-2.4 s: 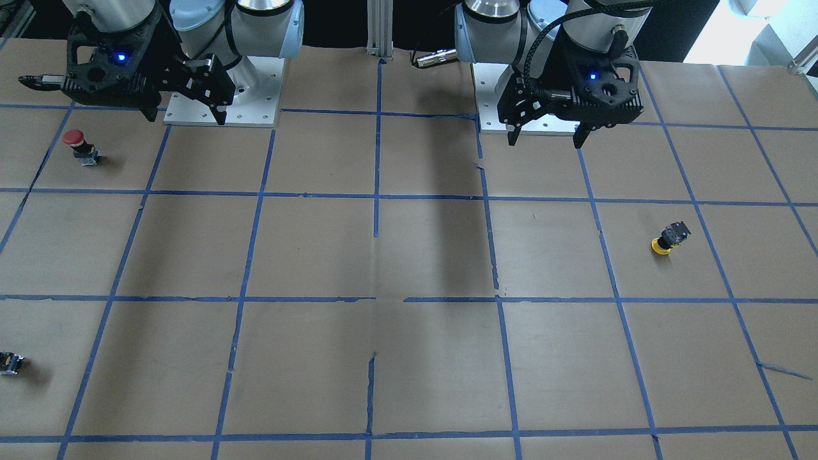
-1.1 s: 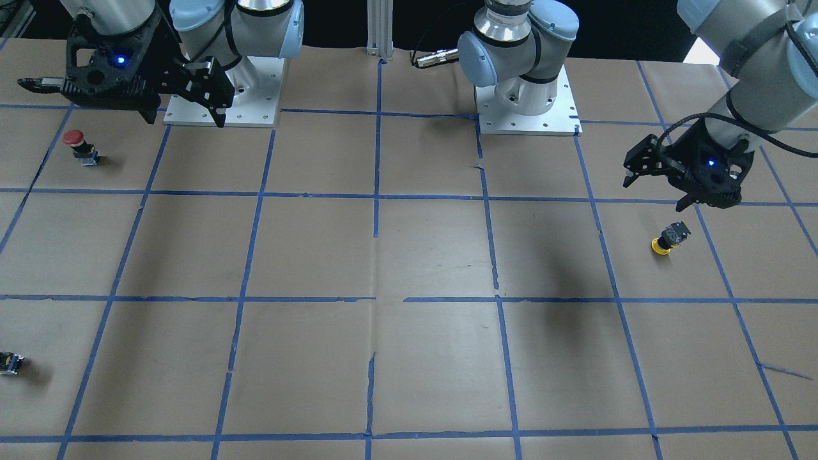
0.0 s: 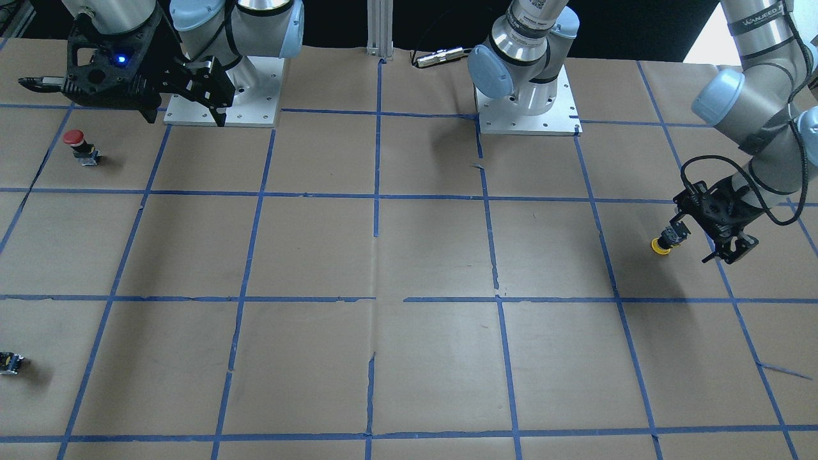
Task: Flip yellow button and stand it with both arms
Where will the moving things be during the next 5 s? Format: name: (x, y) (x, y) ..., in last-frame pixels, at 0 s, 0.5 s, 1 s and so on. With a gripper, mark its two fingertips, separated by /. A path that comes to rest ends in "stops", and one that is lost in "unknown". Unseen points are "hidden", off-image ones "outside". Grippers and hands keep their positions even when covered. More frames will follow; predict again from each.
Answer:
yellow push button: (670, 238) (670, 238) (670, 238) (670, 238) (669, 238) (667, 238) (629, 218) (560, 187) (511, 160) (471, 135) (431, 110)
robot's left gripper: (702, 259)/(673, 223) (696, 252)/(668, 218) (690, 252)/(664, 219) (688, 252)/(663, 220) (685, 250)/(664, 223) (676, 242)/(664, 227) (648, 231)/(635, 215) (581, 202)/(570, 183) (496, 152)/(490, 129) (437, 117)/(433, 89) (425, 109)/(423, 81)
robot's right gripper: (221, 121)/(158, 117) (221, 121)/(158, 117) (220, 122)/(157, 118) (223, 124)/(161, 120) (224, 125)/(163, 121) (225, 124)/(165, 120) (226, 126)/(165, 122) (253, 133)/(202, 122) (290, 139)/(263, 112) (321, 126)/(308, 91) (340, 101)/(335, 63)

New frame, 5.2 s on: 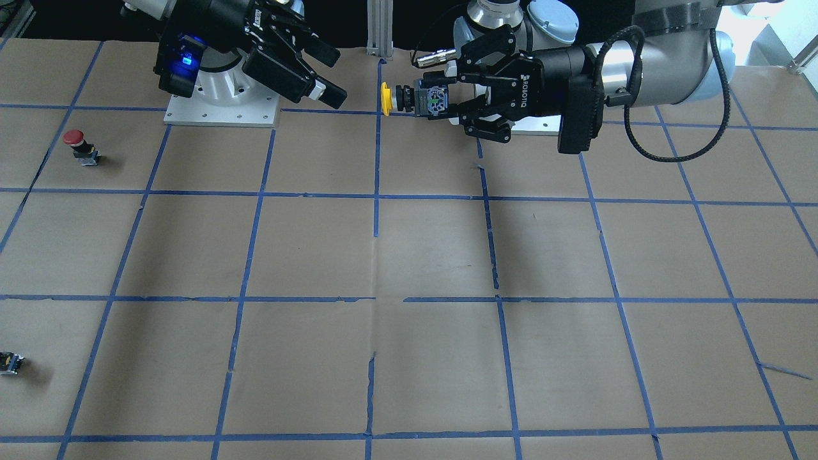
yellow push button: (414, 100) (408, 96) (408, 96) (408, 96) (409, 96) (403, 101) (371, 127) (310, 149) (242, 170) (163, 182) (84, 195)
robot's left gripper: (422, 108)/(420, 78) (419, 106)/(417, 77) (419, 106)/(417, 76) (419, 106)/(417, 76) (419, 105)/(417, 76) (420, 103)/(417, 72) (432, 116)/(427, 49) (459, 124)/(443, 69) (514, 157)/(479, 123) (546, 179)/(496, 163) (564, 174)/(505, 169)
robot's right gripper: (349, 93)/(344, 54) (364, 103)/(357, 62) (375, 117)/(367, 74) (385, 116)/(377, 74) (387, 111)/(382, 85) (388, 107)/(384, 87) (372, 120)/(369, 100) (300, 162)/(295, 145) (217, 171)/(201, 161) (126, 170)/(103, 167) (71, 187)/(43, 187)

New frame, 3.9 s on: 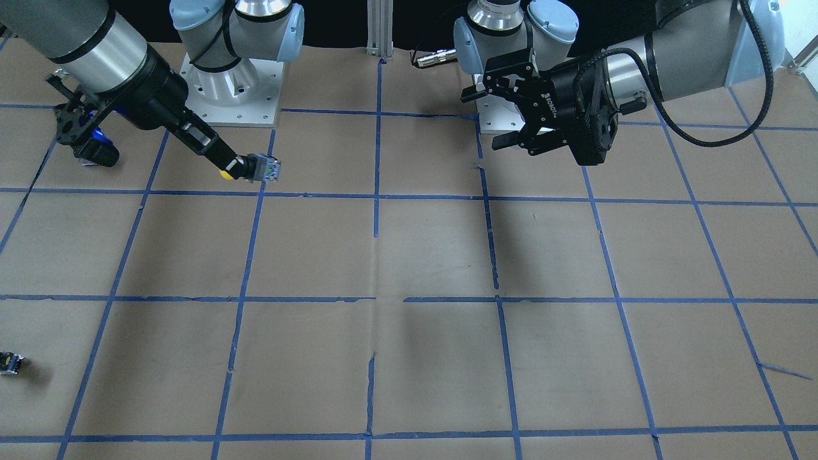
yellow push button: (252, 169) (173, 181) (94, 193) (30, 204) (36, 211) (42, 218) (44, 226) (46, 234) (50, 235) stops
robot's left gripper: (507, 153)/(474, 116) (545, 178)/(496, 160) (562, 175)/(504, 169) (574, 177)/(515, 173) (581, 178)/(523, 175) stops
robot's right gripper: (229, 171)/(213, 160) (137, 169)/(114, 165) (75, 185)/(48, 185) (40, 199)/(10, 204) (38, 202)/(12, 213) (50, 203)/(26, 215) (50, 216)/(27, 229) (50, 220)/(29, 233) (54, 221)/(34, 234) (62, 214)/(22, 240) (48, 197)/outside

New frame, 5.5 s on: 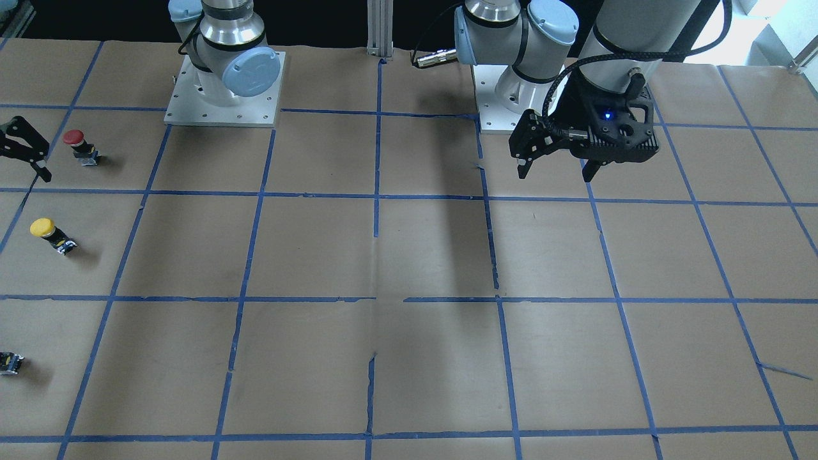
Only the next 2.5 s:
robot's right gripper: (52, 173)/outside (91, 157)/(34, 161) (155, 136)/(95, 130) (220, 129)/(160, 121) (237, 128)/(177, 122) (227, 126)/(167, 118)

